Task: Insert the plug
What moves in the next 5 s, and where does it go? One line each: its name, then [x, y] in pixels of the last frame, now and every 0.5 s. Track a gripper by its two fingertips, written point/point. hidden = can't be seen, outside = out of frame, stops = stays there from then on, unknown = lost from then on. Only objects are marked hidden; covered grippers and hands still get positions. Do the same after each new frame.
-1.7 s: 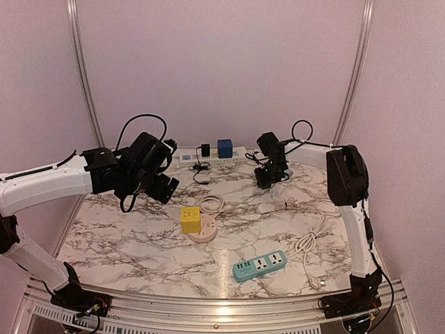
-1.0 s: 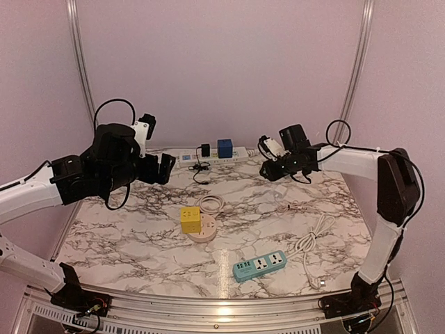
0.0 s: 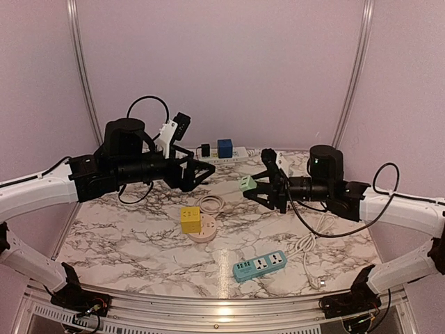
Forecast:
green USB plug: [248, 184] [248, 186] [253, 185] [256, 186] [258, 185] [258, 188] [255, 191] [252, 194] stops
robot's left gripper: [193, 155]/[214, 169] [220, 159]/[238, 170] [225, 167]/[243, 174] [233, 178]/[243, 186] [233, 179]/[240, 187] [236, 180]/[237, 186] [246, 188]/[246, 190] [253, 183]/[249, 183] [255, 189]/[252, 188] stops
robot's right gripper: [244, 193]/[247, 183] [244, 197]/[246, 184] [247, 194]/[250, 180] [252, 195]/[254, 180] [252, 195]/[255, 180] [253, 196]/[256, 181] [252, 201]/[254, 184] [247, 205]/[248, 189] [247, 204]/[248, 187] [246, 203]/[247, 187] [244, 205]/[246, 181]

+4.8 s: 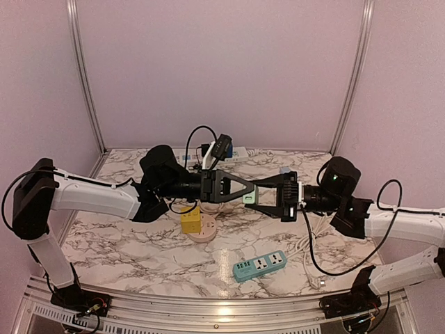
green USB plug: [250, 196] [249, 197] [248, 198] [245, 195] [236, 189] [220, 197] [212, 209] [206, 219] stops
robot's left gripper: [256, 189]/[254, 189] [254, 192]/[255, 191] [250, 192]/[253, 192] [247, 194]/[253, 194] [210, 176]/[219, 175] [178, 194]/[198, 193] [170, 206]/[192, 204] [174, 207]/[194, 206] [179, 206]/[200, 208] [181, 210]/[202, 213] [184, 210]/[206, 214]
robot's right gripper: [245, 205]/[246, 185] [245, 206]/[245, 178] [244, 208]/[243, 190] [241, 207]/[240, 193] [233, 202]/[232, 188] [217, 201]/[215, 191] [213, 217]/[210, 208] [206, 226]/[204, 218] stops

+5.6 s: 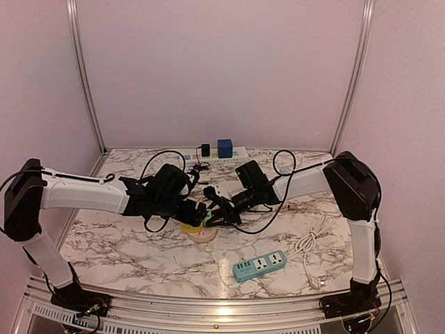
robot's left gripper: [182, 205]/[206, 215] [185, 205]/[208, 215] [188, 205]/[208, 214] [188, 205]/[209, 214] [190, 206]/[210, 215] [191, 206]/[211, 215] [184, 206]/[209, 214] [177, 197]/[202, 204] [173, 203]/[198, 210] stops
robot's right gripper: [208, 223]/[206, 216] [208, 224]/[207, 216] [209, 225]/[208, 217] [209, 225]/[208, 218] [211, 228]/[210, 217] [211, 220]/[211, 204] [211, 213]/[212, 196] [209, 207]/[213, 189] [208, 212]/[212, 195] [205, 189]/[210, 169] [208, 218]/[213, 200]

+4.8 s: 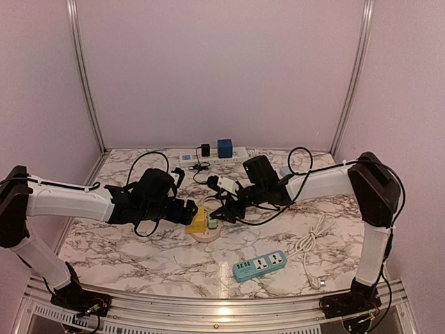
green USB plug: [212, 221] [211, 222] hidden hidden hidden hidden hidden hidden [224, 177] stops
yellow cube socket: [195, 220] [195, 220] [194, 219] [194, 219] [194, 218] [195, 216] [198, 207] hidden hidden [211, 173] [211, 173]
round pink power socket: [205, 229] [204, 229] hidden hidden hidden hidden hidden hidden [218, 185] stops
robot's left gripper: [172, 203]/[196, 210] [172, 203]/[196, 210] [178, 199]/[204, 208] [200, 202]/[225, 220] [179, 217]/[201, 240] [181, 221]/[200, 244] [183, 210]/[202, 231] [190, 182]/[208, 201] [188, 180]/[207, 197] [161, 147]/[190, 158] [134, 173]/[163, 181]
robot's right gripper: [211, 216]/[215, 198] [208, 218]/[213, 199] [228, 192]/[241, 165] [259, 181]/[282, 166] [260, 187]/[282, 172] [259, 188]/[282, 173] [260, 189]/[283, 174] [262, 194]/[285, 180] [278, 199]/[301, 190] [263, 240]/[276, 219] [257, 275]/[260, 248]

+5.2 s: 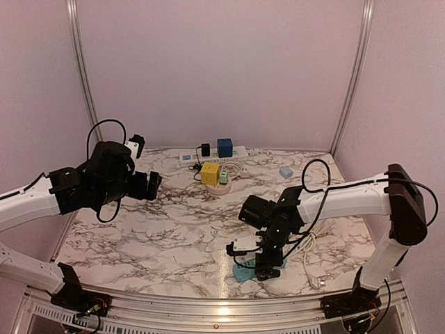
teal power strip: [259, 267] [239, 255] [221, 244] [216, 236] stops
white charger plug: [279, 192] hidden hidden [279, 192] hidden hidden hidden hidden hidden [258, 175] [255, 187]
robot's left gripper: [131, 172]/[161, 179] [133, 177]/[162, 184] [132, 181]/[161, 187] [132, 181]/[160, 187] [132, 181]/[160, 187] [131, 180]/[159, 186] [130, 184]/[158, 190] [131, 184]/[159, 191] [150, 185]/[176, 191] [209, 171]/[232, 178] [235, 180]/[256, 188]
robot's right gripper: [260, 280]/[260, 253] [247, 264]/[246, 251] [210, 251]/[207, 230] [246, 195]/[259, 172] [269, 180]/[290, 171] [269, 200]/[291, 200] [263, 189]/[282, 192] [267, 187]/[278, 188] [264, 182]/[272, 180] [250, 181]/[257, 169] [245, 194]/[251, 179]

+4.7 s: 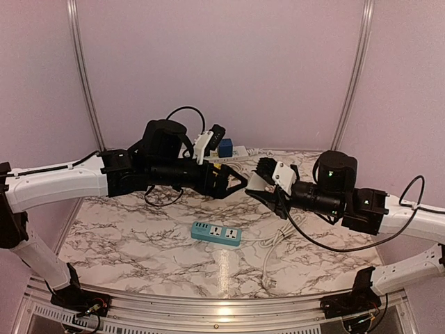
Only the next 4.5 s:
white charger plug: [256, 182] [253, 187] [251, 186] [250, 183] [254, 188] [254, 189] [245, 179] [239, 187] [237, 210] [236, 233]
robot's left gripper: [224, 176]/[247, 183] [241, 184]/[257, 190] [253, 186]/[257, 187] [246, 183]/[250, 180] [251, 189]/[254, 183] [255, 188]/[256, 182] [247, 193]/[252, 175] [179, 167]/[188, 146] [148, 210]/[170, 202] [153, 218]/[176, 214]
robot's right gripper: [246, 190]/[252, 176] [245, 194]/[251, 179] [245, 200]/[255, 173] [259, 222]/[267, 187] [258, 195]/[265, 173] [259, 188]/[261, 181] [254, 187]/[255, 180] [228, 195]/[229, 187] [229, 227]/[229, 221] [240, 236]/[241, 231]

